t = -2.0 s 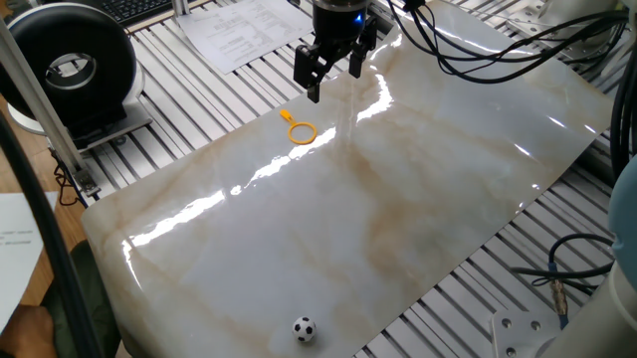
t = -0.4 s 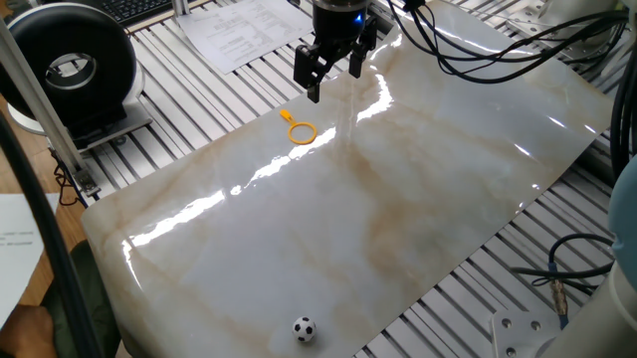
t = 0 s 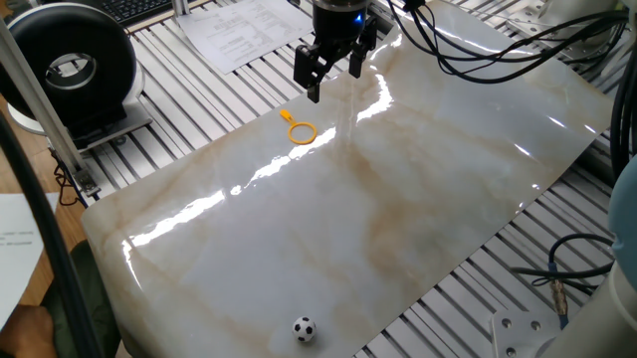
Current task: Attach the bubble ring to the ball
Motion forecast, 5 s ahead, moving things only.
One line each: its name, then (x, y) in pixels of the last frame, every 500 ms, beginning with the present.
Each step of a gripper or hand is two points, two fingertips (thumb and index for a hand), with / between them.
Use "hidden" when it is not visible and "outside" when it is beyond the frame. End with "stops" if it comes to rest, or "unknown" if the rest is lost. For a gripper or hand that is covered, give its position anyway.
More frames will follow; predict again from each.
gripper: (312, 100)/(350, 79) (312, 100)/(350, 79) (324, 91)/(325, 91) (312, 83)/(313, 83) (306, 79)/(306, 79) (296, 80)/(297, 80) (288, 85)/(289, 84) (286, 85)/(287, 84) (280, 81)/(289, 77) (274, 79)/(293, 70) (267, 81)/(283, 73)

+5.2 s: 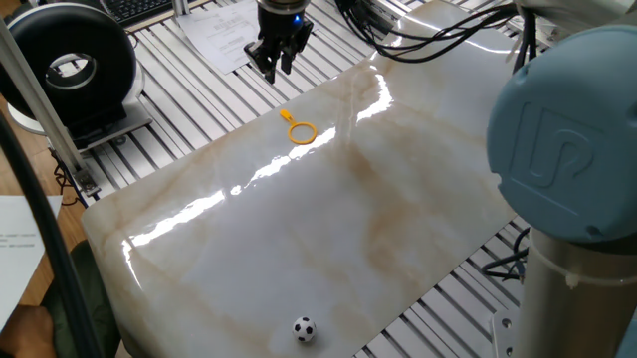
gripper: (266, 82)/(282, 73) (259, 82)/(276, 73) (257, 90)/(273, 81) (265, 102)/(279, 94) (267, 104)/(280, 97) (268, 106)/(284, 98) (277, 116)/(293, 108) (280, 120)/(296, 112) (279, 123)/(289, 118) (285, 117)/(287, 116) (287, 112)/(287, 112)

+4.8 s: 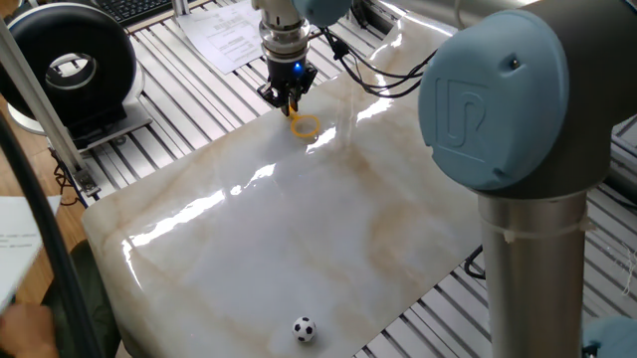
orange bubble ring: (303, 122) (297, 116) (284, 107) (279, 101) (280, 104) (275, 123) (279, 143) (283, 153) (291, 159) (300, 164) (295, 159)
small soccer ball: (304, 329) hidden hidden (300, 175) (300, 175) (301, 174) (301, 175) (302, 176) (293, 170) (284, 159) (295, 148)
human hand: outside outside (288, 202)/(301, 192) (293, 179)/(311, 170) (273, 205)/(296, 196) (234, 245)/(253, 234) (229, 253)/(247, 242) (246, 236)/(268, 224) (240, 208)/(264, 194) (226, 175)/(253, 162) (239, 154)/(278, 153)
gripper: (287, 114)/(287, 114) (283, 109)/(283, 108) (269, 99)/(269, 98) (261, 90)/(261, 89) (260, 89)/(261, 89) (257, 114)/(257, 114) (262, 135)/(263, 135) (264, 140)/(265, 139) (274, 150)/(275, 150) (281, 153)/(282, 152) (274, 147)/(275, 146)

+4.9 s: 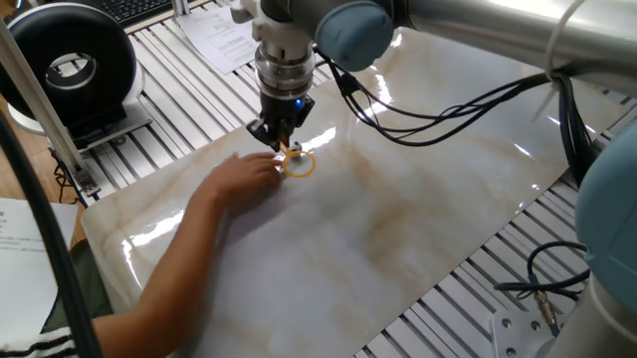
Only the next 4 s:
small soccer ball: (294, 149) (299, 145) (296, 166) stops
human hand: (235, 155)/(275, 155) (258, 149)/(289, 145) (267, 166)/(293, 160) (259, 174)/(286, 168) (228, 202)/(250, 200) (219, 210)/(235, 210) (223, 212)/(237, 209) (224, 216)/(238, 208) (225, 218)/(238, 208)
gripper: (276, 148)/(276, 147) (274, 146)/(274, 145) (273, 142)/(274, 142) (272, 143)/(273, 142) (272, 145)/(273, 145) (273, 151)/(273, 151) (268, 162)/(280, 154) (274, 162)/(283, 156) (293, 149)/(297, 146)

